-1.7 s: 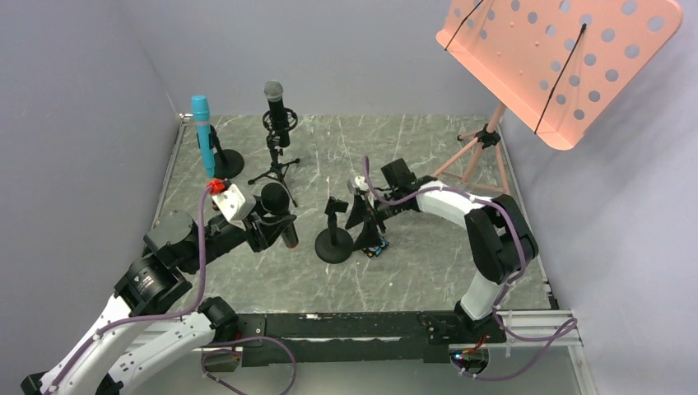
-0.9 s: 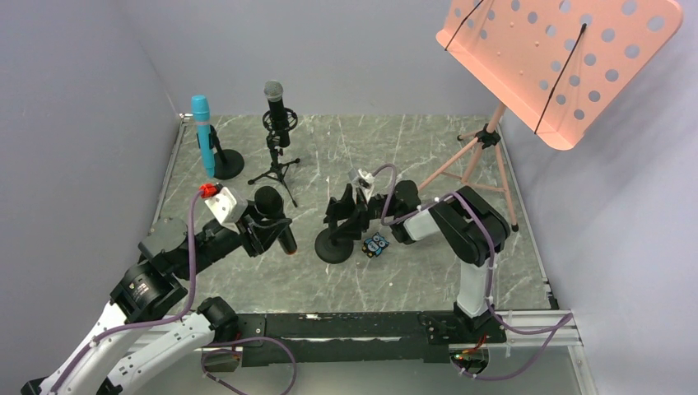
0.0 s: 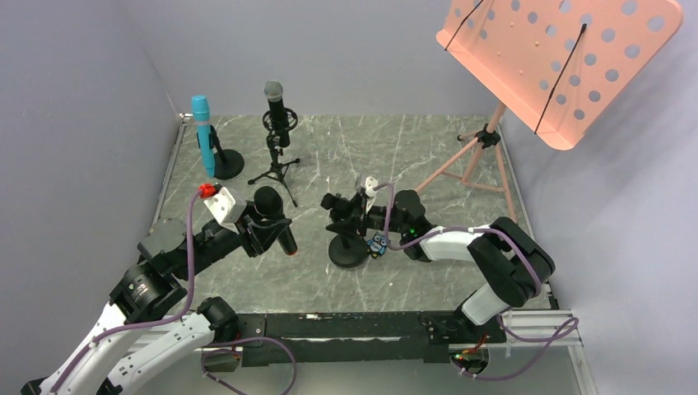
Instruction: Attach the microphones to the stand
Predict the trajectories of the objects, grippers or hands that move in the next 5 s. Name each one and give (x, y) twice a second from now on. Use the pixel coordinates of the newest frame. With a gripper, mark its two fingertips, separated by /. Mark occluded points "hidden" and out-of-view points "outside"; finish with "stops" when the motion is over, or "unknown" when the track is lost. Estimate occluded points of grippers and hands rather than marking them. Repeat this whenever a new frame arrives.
black microphone with orange end: (276, 219) (277, 221) (279, 221) (277, 222) (277, 222) (278, 222) (282, 222) (285, 222) (285, 221) (286, 220) (296, 215)
robot's left gripper: (281, 206)/(291, 217) (282, 206)/(291, 218) (285, 207)/(295, 219) (284, 207)/(293, 219) (284, 207)/(293, 219) (284, 207)/(294, 219) (289, 208)/(298, 220) (291, 207)/(300, 219) (290, 207)/(299, 219) (292, 207)/(301, 219) (300, 203)/(309, 215)
robot's right gripper: (325, 227)/(329, 215) (342, 245)/(345, 219) (350, 248)/(343, 221) (335, 240)/(331, 227) (327, 227)/(328, 220) (322, 234)/(324, 219) (350, 237)/(350, 207) (357, 211)/(348, 180) (356, 247)/(339, 217) (346, 235)/(342, 203) (352, 227)/(351, 196)

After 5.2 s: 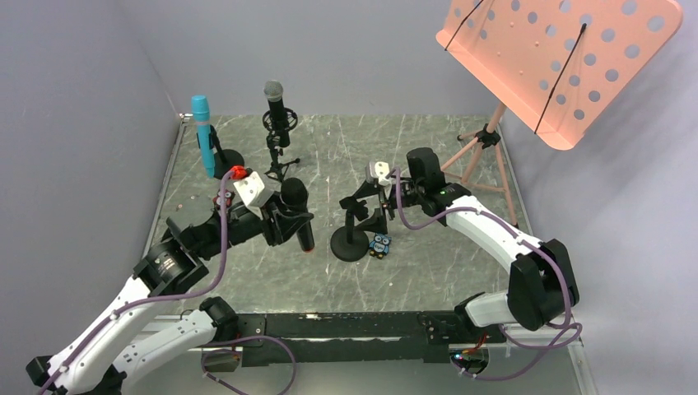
black microphone with orange end: (299, 214) (312, 195) (328, 179) (336, 176) (340, 177) (343, 179) (346, 180) (351, 179) (357, 186) (359, 190) (358, 193)
robot's left gripper: (304, 200)/(313, 213) (317, 182)/(326, 195) (334, 164)/(342, 179) (341, 166)/(348, 181) (346, 167)/(352, 182) (350, 170)/(356, 185) (350, 169)/(355, 184) (358, 169)/(362, 184) (368, 179)/(371, 193) (371, 182)/(373, 196) (369, 187)/(371, 200)
robot's right gripper: (354, 228)/(351, 198) (355, 224)/(354, 206) (356, 225)/(354, 205) (359, 225)/(359, 199) (359, 222)/(358, 205) (359, 229)/(358, 202) (360, 220)/(359, 209) stops

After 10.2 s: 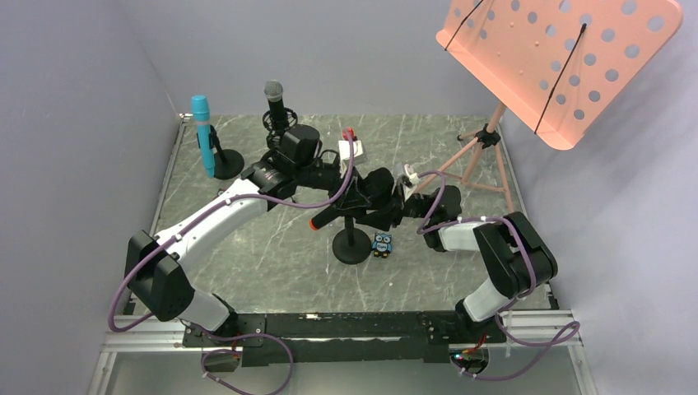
black microphone with orange end: (351, 199) (351, 199) (350, 201) (353, 199) (355, 198) (356, 197) (356, 197) (356, 197) (356, 197) (353, 189) (347, 146)
black round-base microphone stand: (351, 234) (351, 234) (351, 234) (351, 233) (351, 231) (351, 231) (351, 231) (351, 231) (351, 231) (349, 223) (346, 182)
robot's left gripper: (369, 192)/(370, 203) (370, 192)/(372, 204) (370, 194)/(372, 205) (367, 194)/(369, 206) (362, 188)/(369, 210) (348, 178)/(359, 208) (325, 191)/(336, 226) (345, 190)/(353, 223) (353, 196)/(356, 208) (346, 185)/(351, 199) (339, 139)/(346, 150)
robot's right gripper: (355, 219)/(355, 207) (355, 220)/(355, 208) (356, 220)/(355, 208) (357, 225)/(354, 202) (359, 223)/(357, 198) (362, 223)/(360, 194) (371, 223)/(369, 193) stops

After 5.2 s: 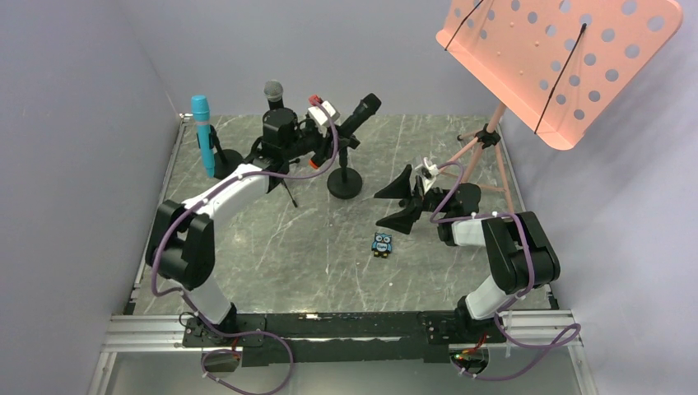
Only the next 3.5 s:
robot's left gripper: (341, 130)/(349, 140) (338, 125)/(352, 141) (321, 107)/(345, 129) (251, 174)/(283, 187) (232, 213)/(265, 219) (233, 220)/(265, 228) (232, 215)/(265, 225) (227, 211)/(261, 220)
robot's right gripper: (376, 221)/(374, 195) (378, 220)/(376, 194) (379, 215)/(379, 189) (404, 183)/(426, 158) (448, 187)/(483, 181) (448, 196)/(481, 193) (450, 200)/(483, 196) (454, 200)/(487, 196)

